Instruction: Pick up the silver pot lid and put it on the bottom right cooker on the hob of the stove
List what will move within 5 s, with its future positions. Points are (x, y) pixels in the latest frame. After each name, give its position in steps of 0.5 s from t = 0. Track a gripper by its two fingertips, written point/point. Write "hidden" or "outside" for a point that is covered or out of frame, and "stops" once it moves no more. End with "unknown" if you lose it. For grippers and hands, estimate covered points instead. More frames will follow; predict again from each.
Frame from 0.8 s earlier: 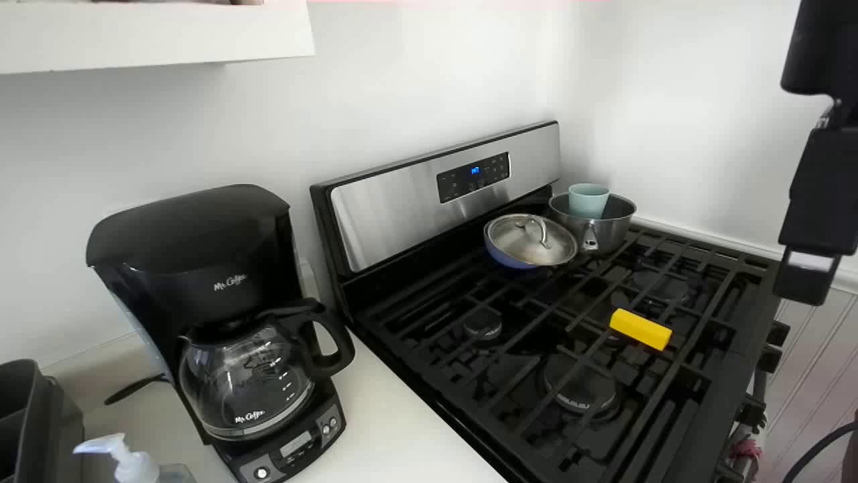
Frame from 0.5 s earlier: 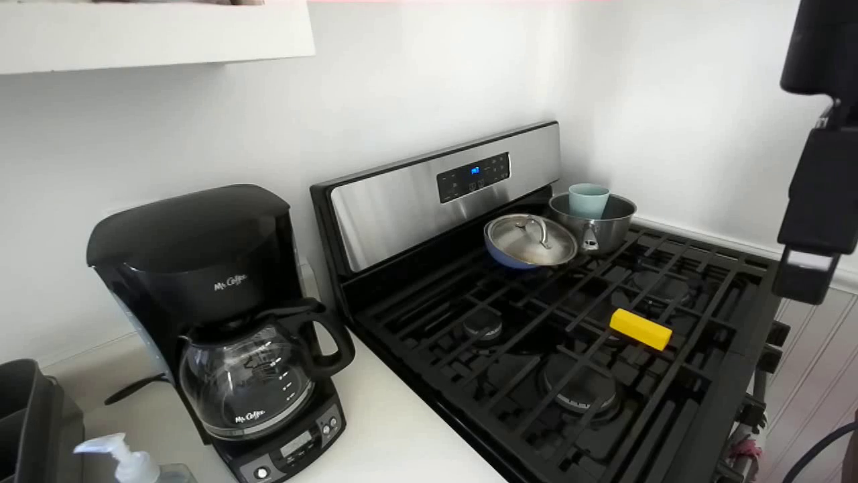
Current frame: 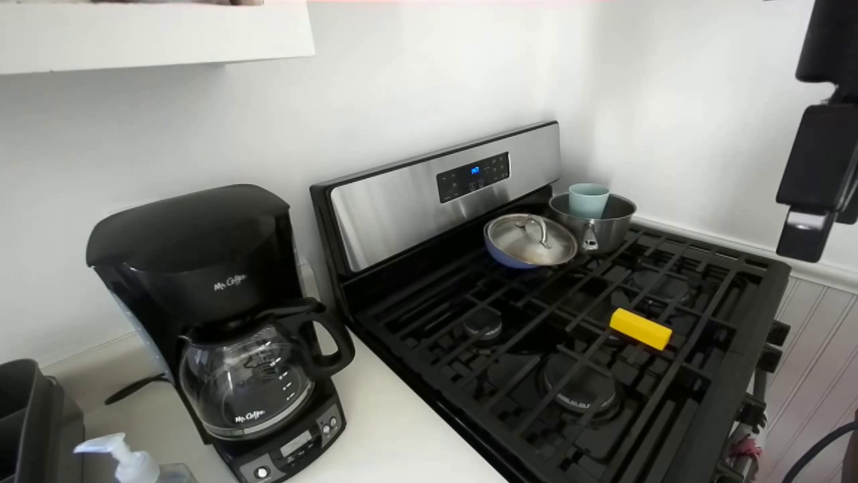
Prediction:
gripper: (832, 216)/(795, 250) outside/(794, 208) outside/(818, 200) (795, 190)/(748, 195) (765, 177)/(722, 183) (679, 139)/(649, 151) (643, 156)/(615, 165) (618, 168)/(589, 173) (584, 199)/(554, 206) (571, 211)/(543, 219) (564, 212)/(536, 220)

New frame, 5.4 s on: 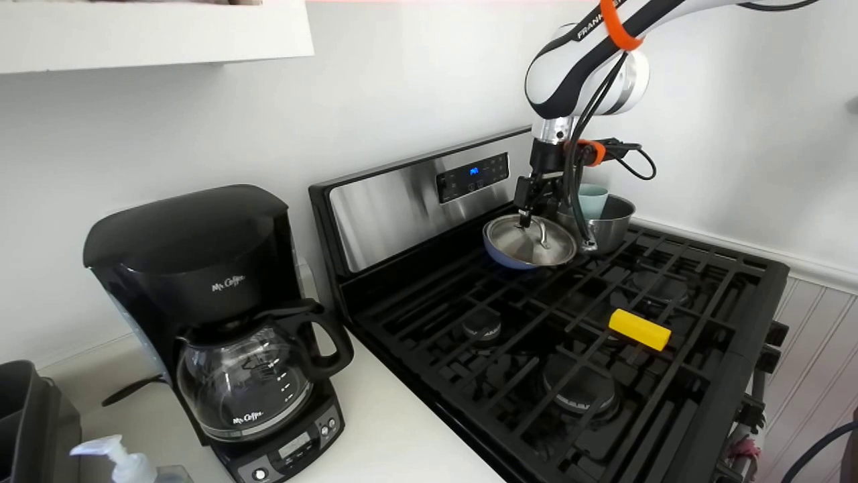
silver pot lid: (531, 240) (531, 240) (557, 218) (585, 194) (619, 175) (684, 188) (697, 196) (732, 216) (732, 242) (716, 265) (712, 275)
gripper: (551, 218)/(526, 226) (543, 227)/(529, 232) (535, 225)/(531, 226) (553, 173)/(548, 174) (626, 160)/(620, 161) (693, 176)/(686, 176) (695, 180)/(687, 181) (742, 201)/(734, 201) (737, 228)/(729, 228) (721, 254)/(714, 254) (718, 266)/(711, 265)

